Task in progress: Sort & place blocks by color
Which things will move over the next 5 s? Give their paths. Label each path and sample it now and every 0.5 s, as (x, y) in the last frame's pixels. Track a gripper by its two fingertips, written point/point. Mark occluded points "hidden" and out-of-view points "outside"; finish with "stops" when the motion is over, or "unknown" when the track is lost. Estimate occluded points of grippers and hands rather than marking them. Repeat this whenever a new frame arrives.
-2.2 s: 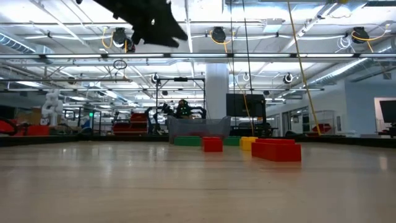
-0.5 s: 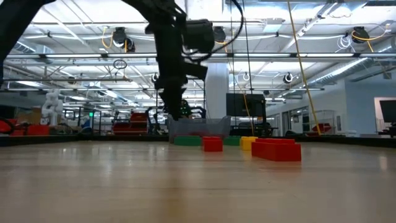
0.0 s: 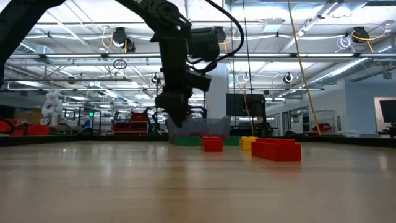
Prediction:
green toy brick: (187, 141) (187, 141) (187, 141) (184, 142) (182, 143) (181, 143) (195, 122) (222, 106) (226, 135) (224, 143) (223, 148)
robot's left gripper: (185, 120)/(181, 127) (185, 125)/(182, 130) (185, 138)/(181, 144) (176, 140)/(168, 144) (184, 111)/(178, 113) (185, 142)/(181, 144) (188, 137)/(187, 138) (230, 78)/(232, 71) (234, 56)/(234, 51) (210, 106)/(213, 99) (207, 146)/(222, 143)
robot's right gripper: outside outside outside outside outside outside outside (331, 18)/(302, 26) (304, 44)/(283, 34) (299, 55)/(278, 47) (299, 55)/(278, 47)

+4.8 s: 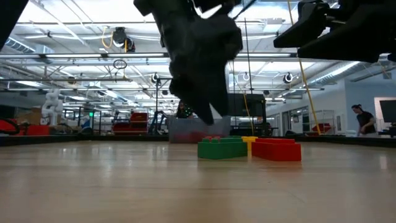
green toy brick: (223, 148) (224, 148) (240, 117) (263, 61) (269, 44) (293, 39) (349, 35) (384, 32) hidden hidden hidden
red toy brick: (276, 150) (276, 150) (283, 150) (292, 150) stops
robot's left gripper: (212, 121)/(224, 113) (210, 156)/(222, 159) (237, 132)/(241, 126) (253, 74)/(256, 62) (260, 54)/(262, 39) (258, 58)/(261, 34) (205, 84)/(207, 67) (209, 78)/(212, 68) (224, 67)/(232, 60) (227, 62)/(235, 53) (217, 93)/(229, 92)
robot's right gripper: (299, 54)/(278, 47) (299, 57)/(278, 49) (300, 59)/(278, 47) (307, 49)/(284, 33) (295, 53)/(274, 36) (277, 50)/(271, 45) (301, 40)/(295, 38) outside outside outside outside

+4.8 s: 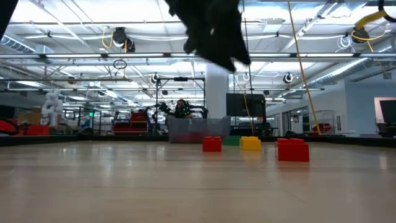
red toy brick: (212, 144) (212, 144) (212, 144) (207, 144) (202, 144) (209, 121) (222, 83) (234, 44) (238, 31) (235, 38) (231, 59)
robot's left gripper: (236, 67)/(248, 61) (198, 111)/(211, 110) (202, 126)/(218, 124) (208, 139)/(225, 137) (195, 154)/(211, 157) (221, 110)/(226, 107) (236, 45)/(239, 34) (238, 43)/(240, 29) (243, 37)/(246, 23) (242, 43)/(245, 26) (209, 30)/(211, 17)
robot's right gripper: outside outside outside outside outside outside/(326, 14) (289, 20)/(276, 12) (261, 25)/(252, 12) (253, 29)/(247, 19) (253, 33)/(250, 29) (251, 53)/(248, 50)

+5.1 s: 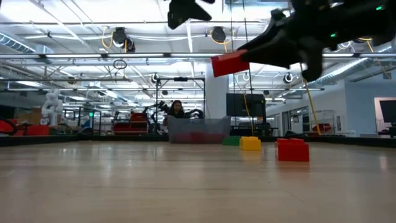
red toy brick: (230, 63) (222, 78) (215, 94) (212, 112) (210, 130) (209, 138) stops
yellow toy brick: (250, 144) (250, 144) (250, 144) (250, 144) (250, 144) (250, 144) (250, 144) (250, 143) (251, 143) (251, 124) (248, 29)
robot's left gripper: (210, 20)/(212, 6) outside outside (226, 10)/outside (207, 30)/(213, 21) (199, 41)/(205, 35) (199, 44)/(205, 39) (199, 44)/(205, 39) (199, 44)/(205, 38) (198, 44)/(204, 39) (196, 51)/(201, 49)
robot's right gripper: (244, 58)/(243, 55) (219, 58)/(220, 57) (222, 88)/(223, 87) (217, 86)/(223, 85) (221, 95)/(225, 94) (265, 109)/(250, 103) (259, 135)/(242, 123) (249, 148)/(235, 137) (251, 146)/(241, 138) (254, 139)/(248, 135) (242, 20)/(237, 21)

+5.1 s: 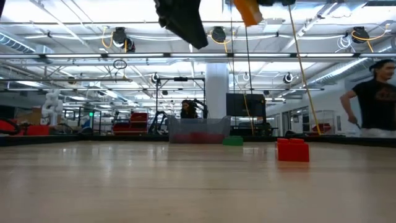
yellow toy brick: (247, 7) hidden (262, 7) (261, 17) (264, 27) (264, 28) (265, 32) (264, 31) (261, 30) stops
robot's left gripper: (201, 48)/(206, 46) (231, 49)/(234, 54) (258, 17)/(266, 18) (264, 10)/(269, 14) (258, 9)/(259, 22) (254, 6)/(252, 24) (258, 16)/(255, 35) (258, 18)/(254, 31) (259, 10)/(255, 26) (257, 13)/(254, 27) (259, 17)/(258, 22)
robot's right gripper: outside/(239, 1) outside (257, 7)/(250, 10) outside/(250, 5) (257, 15)/(250, 21) (255, 16)/(249, 23) (255, 22)/(248, 30) (253, 18)/(246, 27) (251, 19)/(245, 29) (252, 16)/(246, 26) (256, 7)/(246, 20)

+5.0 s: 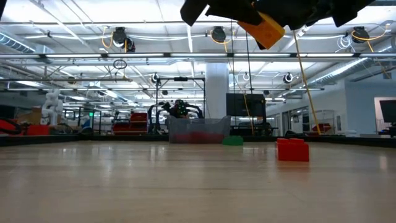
yellow toy brick: (260, 27) (227, 53) (189, 51) (157, 6) (116, 0) hidden hidden hidden hidden hidden hidden
robot's left gripper: (259, 17)/(258, 22) (232, 42)/(231, 47) (192, 45)/(193, 47) outside outside outside outside outside (122, 58)/(119, 55) (210, 40)/(216, 37) (270, 12)/outside
robot's right gripper: (256, 7)/(246, 20) (239, 23)/(234, 33) (248, 58)/(245, 65) (256, 57)/(254, 69) (266, 49)/(261, 63) (267, 49)/(261, 62) (267, 49)/(262, 63) (267, 49)/(261, 62) (272, 57)/(264, 67) (305, 78)/(288, 83) (331, 88)/(309, 95)

